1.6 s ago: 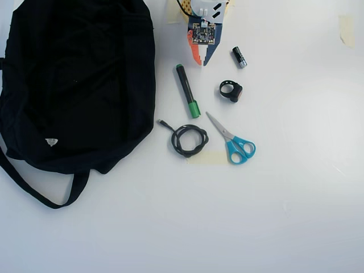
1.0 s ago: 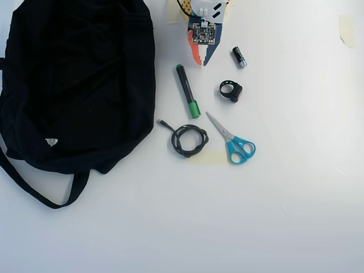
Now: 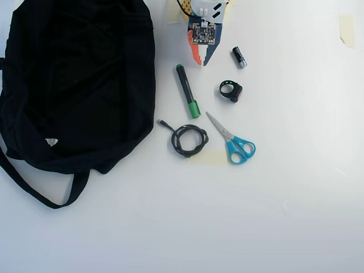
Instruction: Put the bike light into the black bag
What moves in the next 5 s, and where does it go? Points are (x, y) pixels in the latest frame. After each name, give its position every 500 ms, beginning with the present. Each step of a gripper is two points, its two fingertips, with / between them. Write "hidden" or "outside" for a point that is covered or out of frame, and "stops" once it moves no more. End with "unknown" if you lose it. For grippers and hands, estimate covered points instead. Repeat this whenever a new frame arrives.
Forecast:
gripper: (201, 67)/(201, 67) (201, 67)/(201, 67) (201, 68)/(201, 68) (201, 71)/(201, 71) (214, 96)/(214, 96) (238, 131)/(238, 131) (245, 122)/(245, 122) (235, 103)/(235, 103) (230, 104)/(230, 103) (233, 102)/(235, 93) (231, 100)/(233, 90)

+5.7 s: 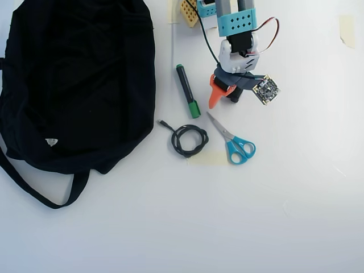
black bike light: (231, 92) (238, 96) (244, 101) (236, 101) (218, 97) (174, 87) (98, 61) (79, 55) (76, 55) stops
gripper: (232, 104)/(235, 90) (232, 107)/(233, 105) (239, 116)/(239, 116) (240, 120)/(240, 120) (208, 110)/(208, 110) (165, 94)/(165, 94) (82, 60)/(82, 60) (63, 39)/(84, 51) (183, 101)/(183, 101) (216, 76)/(216, 76) (207, 69)/(207, 69)

